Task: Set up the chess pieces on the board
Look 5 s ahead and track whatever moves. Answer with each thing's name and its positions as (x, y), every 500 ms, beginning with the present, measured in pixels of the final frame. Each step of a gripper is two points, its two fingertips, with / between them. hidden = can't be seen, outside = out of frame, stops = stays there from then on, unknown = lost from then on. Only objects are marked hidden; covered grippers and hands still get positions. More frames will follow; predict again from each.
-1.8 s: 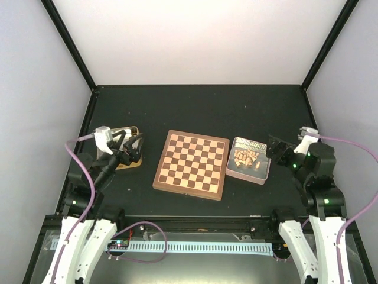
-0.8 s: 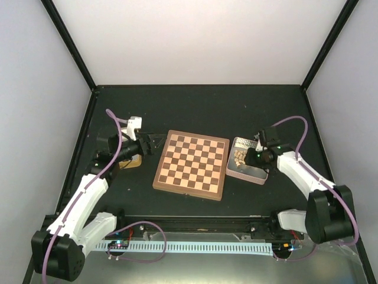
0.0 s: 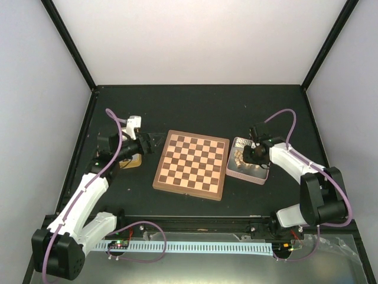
left gripper: (158, 134)/(165, 135) (154, 128)/(159, 129) (147, 125)/(150, 124) (137, 124)/(140, 124) (132, 122)/(135, 123) (131, 122)/(134, 123) (131, 122)/(134, 123) (131, 122)/(134, 123) (132, 122)/(135, 123) (134, 123)/(137, 123) (136, 123)/(139, 123)
right gripper: (246, 160)/(247, 156) (219, 155)/(219, 151) (192, 158)/(191, 155) (167, 173)/(165, 170) (167, 173)/(165, 170) (171, 177)/(169, 174) (182, 182)/(180, 178) (202, 172)/(201, 166) (221, 161)/(221, 155) (231, 159)/(231, 153) (239, 158)/(239, 151)

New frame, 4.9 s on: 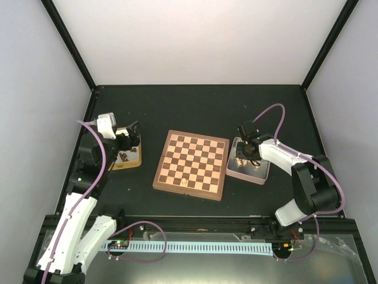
left gripper: (136, 123)/(139, 123) (136, 123)/(139, 123) (136, 123)/(139, 123) (137, 123)/(140, 123) (138, 124)/(141, 124) (138, 124)/(141, 124) (141, 125)/(145, 125) (147, 128)/(151, 129) (149, 131)/(153, 131) stops
right gripper: (239, 158)/(239, 151) (239, 158)/(240, 152) (239, 158)/(240, 152) (237, 158)/(237, 152) (235, 157)/(236, 152) (234, 158)/(235, 152) (232, 158)/(232, 153) (226, 160)/(226, 156) (226, 160)/(227, 155) (233, 155)/(234, 150) (233, 152)/(234, 147)

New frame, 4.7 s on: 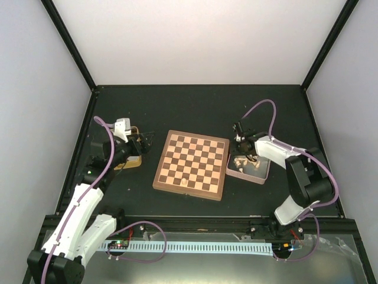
left gripper: (151, 133)/(155, 133) (152, 131)/(156, 131) (152, 130)/(156, 130) (152, 130)/(156, 130) (151, 132)/(155, 132) (136, 130)/(140, 130) (134, 130)/(138, 130) (132, 130)/(136, 130) (131, 130)/(135, 130) (133, 130)/(137, 130) (136, 130)/(140, 130)
right gripper: (233, 153)/(233, 148) (233, 150)/(234, 146) (233, 148)/(233, 144) (233, 146)/(234, 143) (227, 147)/(227, 143) (177, 167)/(175, 164) (170, 173)/(168, 170) (164, 180)/(162, 177) (162, 181)/(160, 178) (183, 175)/(181, 170) (220, 162)/(220, 156)

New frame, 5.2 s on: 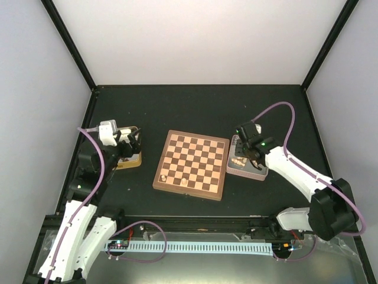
left gripper: (138, 130)/(141, 130) (140, 128)/(143, 128) (141, 129)/(144, 129) (142, 134)/(145, 134) (143, 145)/(147, 144) (137, 146)/(140, 146) (131, 147)/(134, 148) stops
right gripper: (237, 156)/(238, 150) (240, 155)/(241, 150) (240, 152)/(240, 148) (232, 155)/(232, 152) (210, 168)/(210, 165) (185, 172)/(184, 169) (160, 176)/(158, 174) stops

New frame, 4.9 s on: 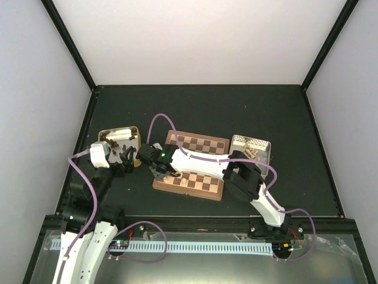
right gripper: (158, 176)/(157, 174) (164, 180)/(162, 177) (163, 185)/(161, 182) (161, 184)/(159, 182) (160, 183)/(158, 181) (158, 182)/(156, 179) (159, 182)/(157, 180) (159, 183)/(156, 179) (165, 174)/(163, 170) (209, 165)/(208, 160) (235, 158)/(235, 153)

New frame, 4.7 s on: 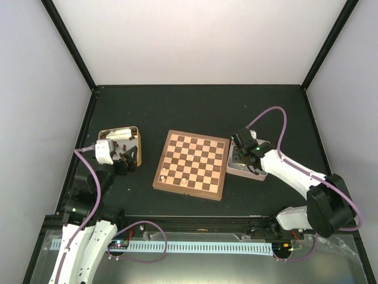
right gripper: (234, 162)/(234, 156) (236, 155)/(236, 151) (236, 150)/(237, 146) (231, 149)/(232, 146) (206, 162)/(205, 159) (181, 174)/(180, 172) (169, 180)/(167, 177) (170, 180)/(168, 178) (171, 180)/(168, 176) (209, 164)/(208, 159) (230, 155)/(231, 149)

